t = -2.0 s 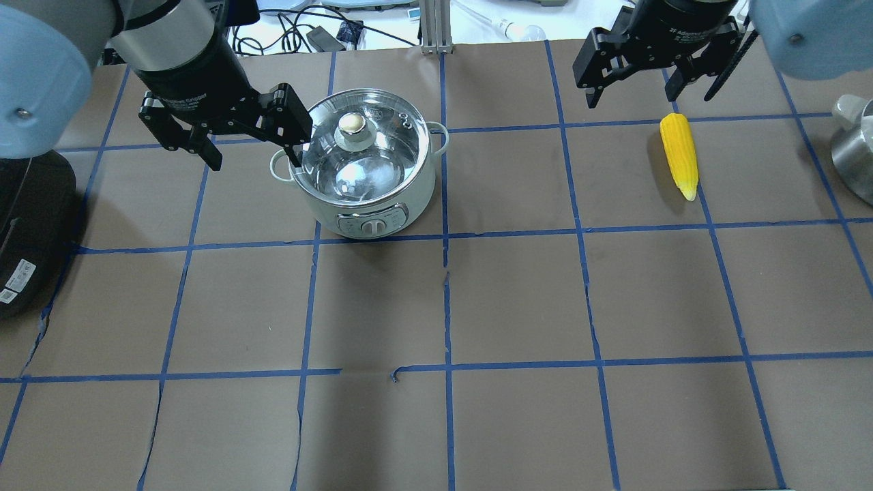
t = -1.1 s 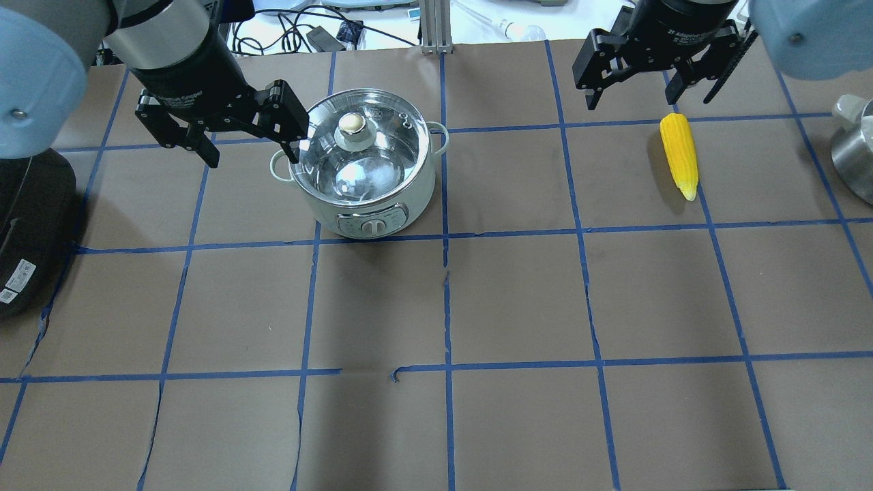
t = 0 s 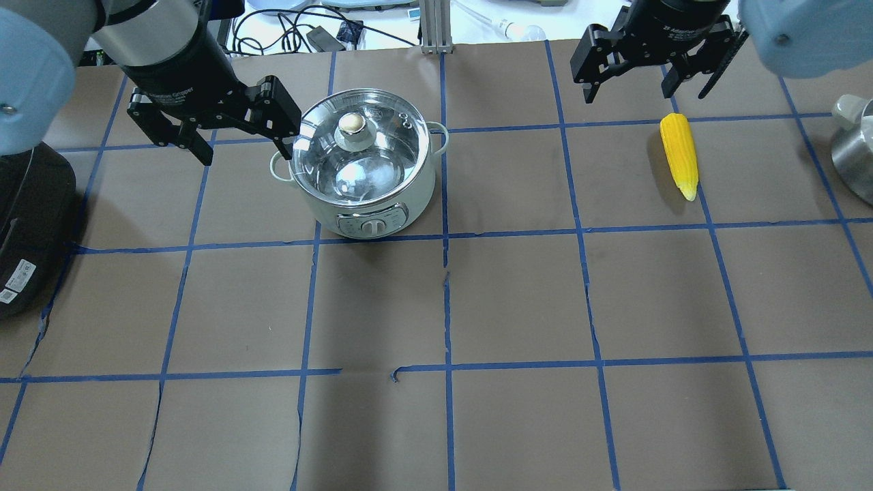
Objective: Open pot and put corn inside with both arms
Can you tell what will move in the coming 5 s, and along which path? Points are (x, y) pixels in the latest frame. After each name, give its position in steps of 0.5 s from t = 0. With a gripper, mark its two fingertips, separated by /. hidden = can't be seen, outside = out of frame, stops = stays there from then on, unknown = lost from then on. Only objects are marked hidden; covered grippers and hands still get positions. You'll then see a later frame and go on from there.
glass pot lid: (359, 146) (359, 146) (359, 146) (359, 146) (359, 146) (359, 146) (342, 132) (270, 124) (200, 161) (178, 204) (189, 232)
yellow corn cob: (679, 155) (679, 155) (679, 155) (679, 155) (679, 155) (679, 155) (679, 155) (679, 155) (680, 155) (649, 132) (590, 91)
robot's left gripper: (214, 160)/(287, 153) (218, 152)/(290, 144) (254, 95)/(316, 84) (311, 94)/(363, 86) (328, 120)/(376, 115) (338, 128)/(371, 124) (329, 114)/(357, 112) (253, 95)/(282, 93) (169, 136)/(194, 138) (164, 201)/(187, 204) (171, 220)/(198, 223)
robot's right gripper: (590, 96)/(662, 92) (610, 89)/(681, 86) (632, 86)/(698, 86) (650, 94)/(707, 96) (662, 116)/(712, 121) (665, 133)/(710, 137) (662, 138)/(706, 142) (656, 146)/(696, 148) (666, 147)/(687, 147) (655, 133)/(672, 133) (575, 78)/(593, 75)

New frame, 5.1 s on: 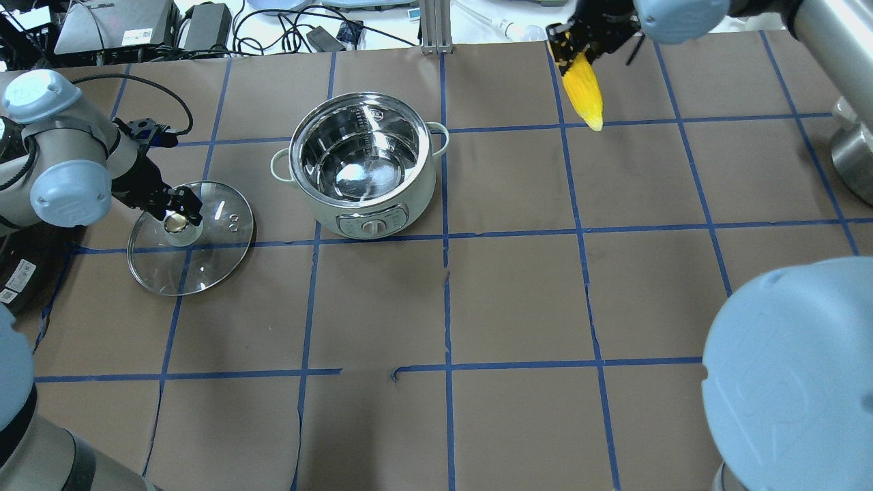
yellow corn cob: (580, 85) (506, 99) (433, 113) (360, 127) (358, 139) (364, 150) (370, 161) stops
robot's left gripper: (167, 216)/(198, 220) (127, 160)/(174, 166) (102, 124)/(165, 126) (136, 165)/(208, 158) (163, 176)/(235, 165) (195, 154)/(266, 150) (195, 146)/(265, 144) (191, 143)/(261, 141) (185, 141)/(256, 138) stops
robot's right gripper: (557, 68)/(575, 65) (462, 62)/(481, 62) (373, 93)/(392, 95) (348, 106)/(367, 108) (349, 119)/(373, 122) (337, 119)/(389, 125) (409, 93)/(463, 91) (566, 85)/(629, 83) (600, 83)/(677, 81) (586, 107)/(662, 100) (599, 113)/(673, 101)

